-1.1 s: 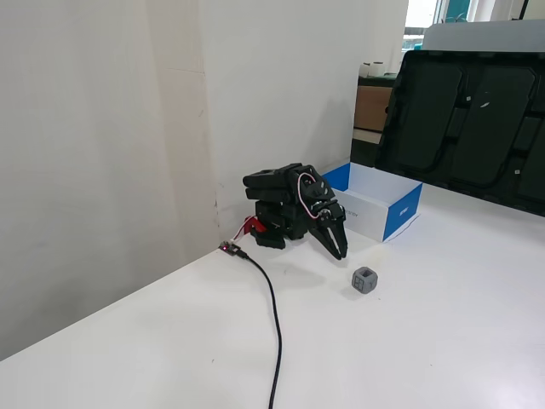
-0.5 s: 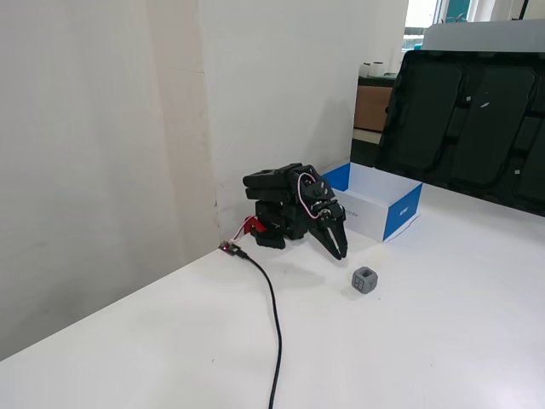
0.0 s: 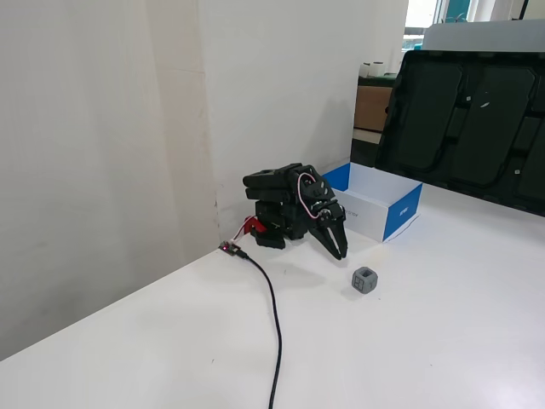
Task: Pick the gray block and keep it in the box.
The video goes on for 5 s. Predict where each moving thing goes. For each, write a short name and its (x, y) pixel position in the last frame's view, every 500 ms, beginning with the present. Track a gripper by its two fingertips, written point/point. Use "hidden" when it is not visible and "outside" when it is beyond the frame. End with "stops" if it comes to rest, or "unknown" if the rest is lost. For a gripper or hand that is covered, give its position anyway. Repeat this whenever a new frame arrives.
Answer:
gripper: (343, 259)/(343, 259) (343, 259)/(343, 259) (343, 258)/(344, 258) (349, 249)/(349, 249) (347, 247)/(347, 247) (355, 248)/(361, 248) (358, 259)/(376, 264) (361, 269)/(378, 277) (361, 275)/(377, 283) stops

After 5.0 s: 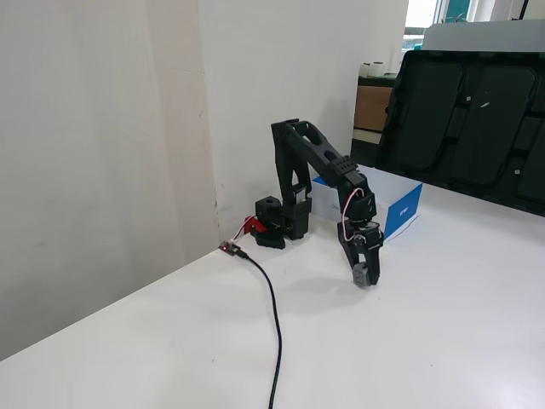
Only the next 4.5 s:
gray block: (364, 274) (397, 223) (388, 216) (379, 209) hidden hidden hidden hidden hidden hidden
gripper: (363, 278)/(373, 283) (395, 230)/(408, 230) (385, 178)/(397, 172) (367, 179)/(378, 172) (364, 182)/(373, 176) (377, 195)/(377, 195) (356, 240)/(356, 240) (351, 250)/(351, 250) (341, 262)/(341, 262) (341, 262)/(341, 262)

